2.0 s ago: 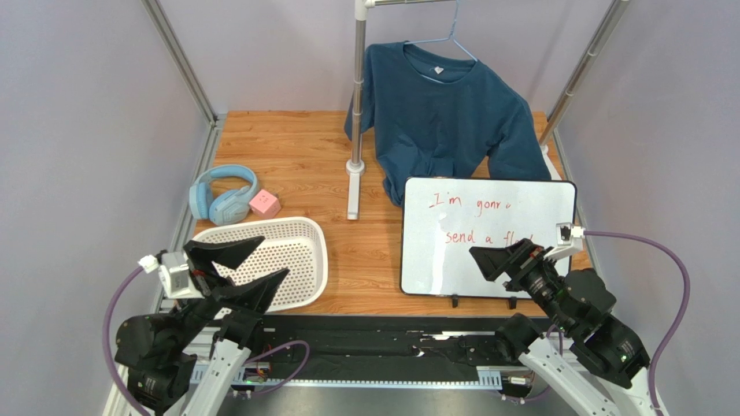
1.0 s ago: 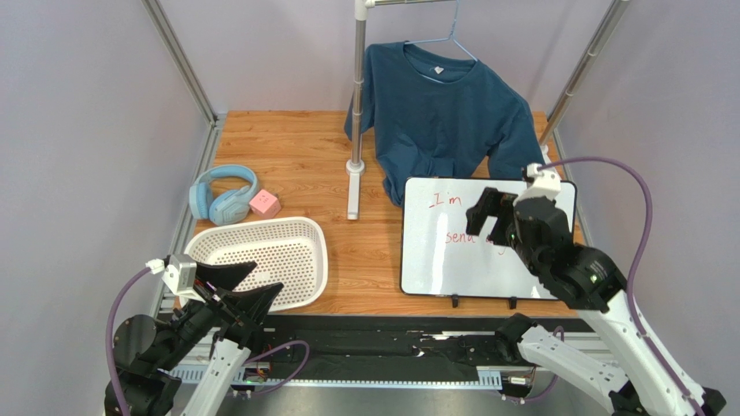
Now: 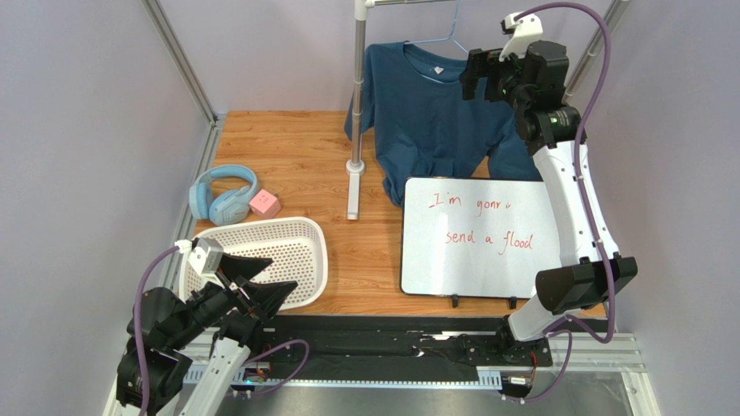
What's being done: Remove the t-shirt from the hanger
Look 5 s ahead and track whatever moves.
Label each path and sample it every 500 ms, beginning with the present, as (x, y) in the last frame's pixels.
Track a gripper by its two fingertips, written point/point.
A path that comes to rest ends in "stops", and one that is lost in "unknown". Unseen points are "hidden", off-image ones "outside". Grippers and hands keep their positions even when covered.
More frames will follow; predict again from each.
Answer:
dark blue t-shirt: (443, 118) (437, 118) (435, 121) (423, 118) (426, 120) (431, 118) (433, 116) (434, 117) (430, 117) (425, 118) (418, 113)
light blue wire hanger: (443, 54) (440, 54) (438, 55) (431, 55) (433, 55) (437, 53) (439, 52) (438, 52) (435, 53) (430, 54) (427, 53)
robot's right gripper: (466, 75)/(505, 70) (453, 72)/(468, 67) (437, 68)/(455, 59) (433, 59)/(440, 58) (431, 48)/(447, 44) (421, 59)/(436, 53) (436, 60)/(466, 49) (429, 52)/(456, 38) (434, 45)/(435, 45) stops

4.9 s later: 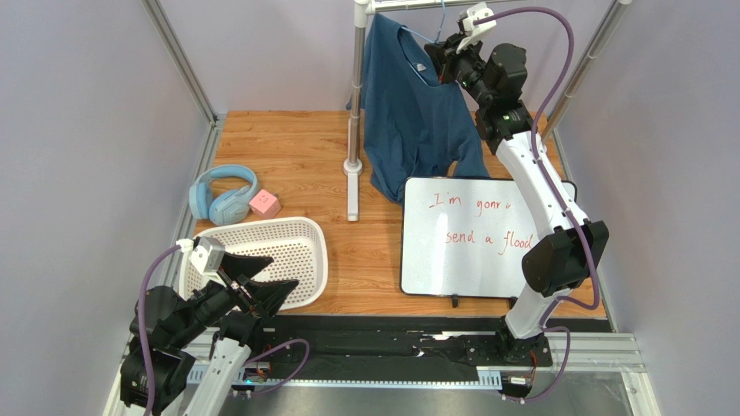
dark blue t-shirt: (419, 113) (414, 111) (429, 126) (433, 145) (435, 157) (356, 172) (326, 156) (328, 145) (353, 167) (342, 177) (342, 176)
light blue wire hanger: (427, 53) (426, 54) (435, 82) (442, 116) (435, 131) (363, 144) (321, 121) (323, 103) (343, 119) (335, 134) (334, 135)
robot's left gripper: (273, 258)/(297, 278) (272, 257)/(296, 276) (272, 255)/(297, 273) (275, 251)/(300, 267) (285, 240)/(309, 248) (280, 211)/(304, 215) (263, 206)/(291, 206) (248, 150)/(281, 141) (279, 125)/(303, 120) (292, 115)/(306, 114) (289, 131)/(304, 128)
robot's right gripper: (430, 44)/(430, 44) (432, 44)/(432, 44) (444, 66)/(444, 66) (447, 109)/(447, 109) (439, 123)/(439, 123) (364, 130)/(364, 130) (328, 105)/(328, 105) (334, 92)/(334, 92) (347, 110)/(347, 110) (334, 129)/(334, 129) (335, 129)/(335, 129)

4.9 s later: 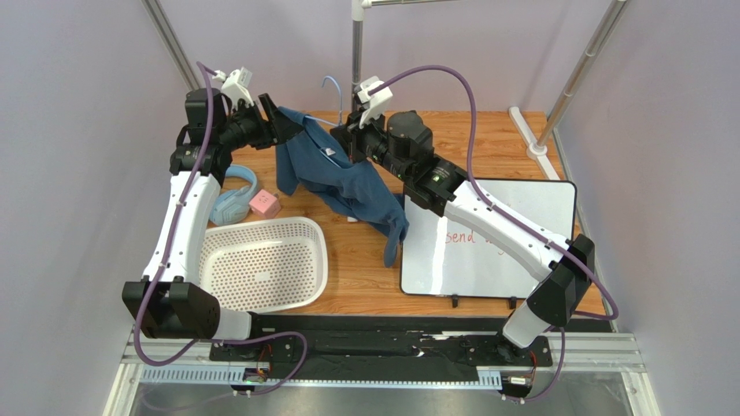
dark blue t-shirt: (342, 176) (341, 179) (340, 186) (342, 193) (341, 194) (338, 205) (346, 211) stops
light blue wire hanger: (334, 134) (332, 142) (336, 162) (335, 168) (306, 117) (290, 72) (377, 76) (398, 134) (370, 164) (353, 164) (337, 185)
robot's left gripper: (288, 131)/(304, 127) (290, 129)/(303, 125) (279, 123)/(279, 123) (265, 126)/(265, 126) (278, 127)/(278, 127) (285, 128)/(285, 128) (326, 147)/(334, 144) (300, 135)/(321, 137) (336, 145)/(342, 155) (331, 152)/(335, 147) (330, 150)/(335, 145)
robot's right gripper: (335, 129)/(335, 129) (329, 134)/(329, 134) (339, 145)/(339, 145) (346, 174)/(346, 174) (311, 117)/(311, 117) (295, 74)/(295, 74) (385, 78)/(385, 78) (416, 135)/(416, 135) (371, 162)/(371, 162) (355, 160)/(355, 160) (336, 170)/(336, 170)

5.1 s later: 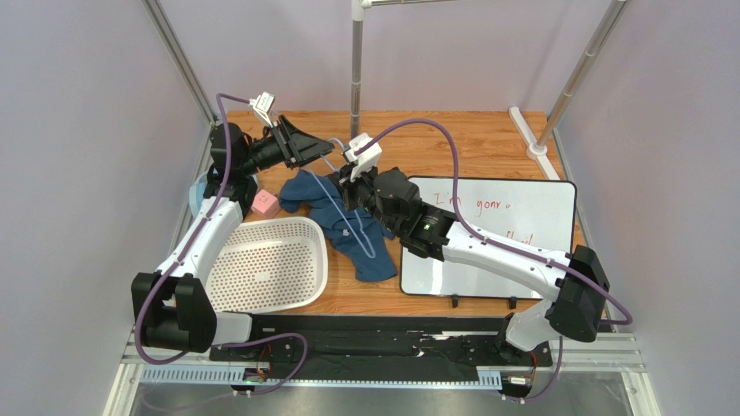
light blue wire hanger: (334, 188) (319, 173) (321, 173) (320, 176) (319, 174) (322, 172) (351, 152) (448, 118) (492, 94) (496, 54) (502, 35)
robot's left gripper: (331, 149)/(334, 145) (330, 147)/(330, 147) (324, 143)/(324, 143) (317, 143)/(317, 143) (316, 142)/(316, 142) (312, 144)/(307, 137) (308, 143)/(300, 131) (281, 127)/(292, 130) (286, 139)/(297, 136) stops
robot's right gripper: (333, 174)/(333, 174) (336, 202)/(360, 186) (357, 247)/(376, 226) (354, 236)/(367, 223) (359, 229)/(368, 221) (368, 223)/(368, 223) (390, 221)/(390, 221) (453, 221)/(453, 221) (483, 175)/(483, 175) (492, 144)/(492, 144) (493, 118)/(493, 118)

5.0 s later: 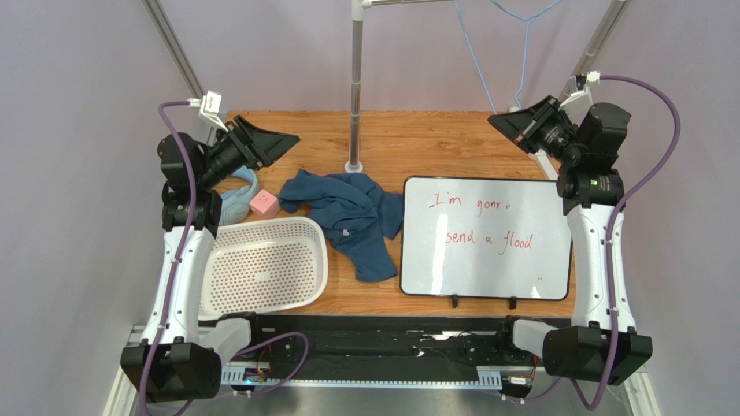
dark blue t-shirt: (349, 216) (349, 216) (349, 216) (349, 216) (349, 216) (349, 217) (358, 206) (322, 186) (236, 226) (229, 241) (204, 234)
light blue wire hanger: (502, 35) (509, 46) (533, 56) (513, 61) (523, 64) (518, 56) (525, 53) (516, 61) (519, 58) (515, 62) (503, 56)
robot's left gripper: (287, 139)/(297, 137) (287, 140)/(298, 137) (306, 150)/(322, 145) (324, 198)/(355, 198) (334, 221)/(365, 224) (339, 234)/(361, 238) (348, 208)/(348, 208) (288, 171)/(288, 171) (193, 222)/(193, 222) (181, 233)/(181, 233) (161, 231)/(161, 231)
robot's right gripper: (493, 118)/(493, 118) (494, 122)/(494, 122) (504, 133)/(520, 142) (514, 153)/(540, 162) (504, 176)/(529, 182) (490, 192)/(514, 195) (485, 196)/(511, 197) (483, 198)/(510, 198) stops

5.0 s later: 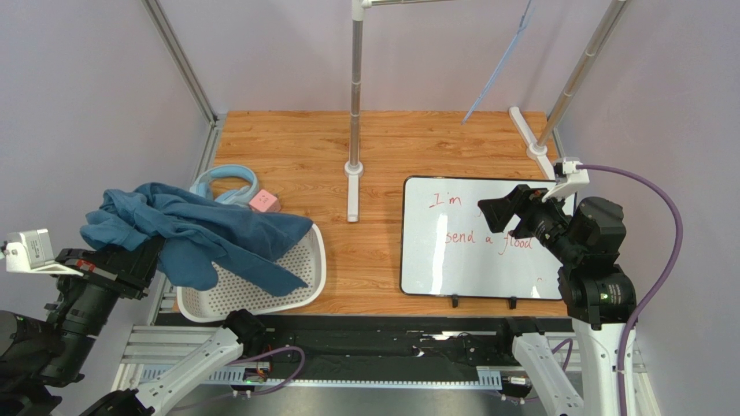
dark blue t-shirt: (203, 233) (182, 236) (204, 234) (169, 248) (237, 236) (257, 259) (271, 272) stops
light blue wire hanger: (503, 55) (519, 62) (513, 56) (519, 62) stops
robot's left gripper: (161, 231)/(161, 231) (146, 227)/(146, 227) (188, 215)/(188, 215) (146, 224)/(146, 224) (240, 192)/(240, 192) (239, 240)/(239, 240) (273, 271)/(273, 271) (272, 279)/(288, 264) (264, 271)/(288, 249) (253, 262)/(285, 242) (257, 265)/(286, 249)
robot's right gripper: (480, 201)/(506, 200) (480, 202)/(506, 200) (479, 202)/(505, 200) (479, 202)/(505, 200) (478, 203)/(504, 201) (477, 204)/(504, 201) (476, 206)/(503, 203) (474, 206)/(502, 204) (457, 217)/(488, 211) (403, 241)/(434, 223) (387, 239)/(418, 221)

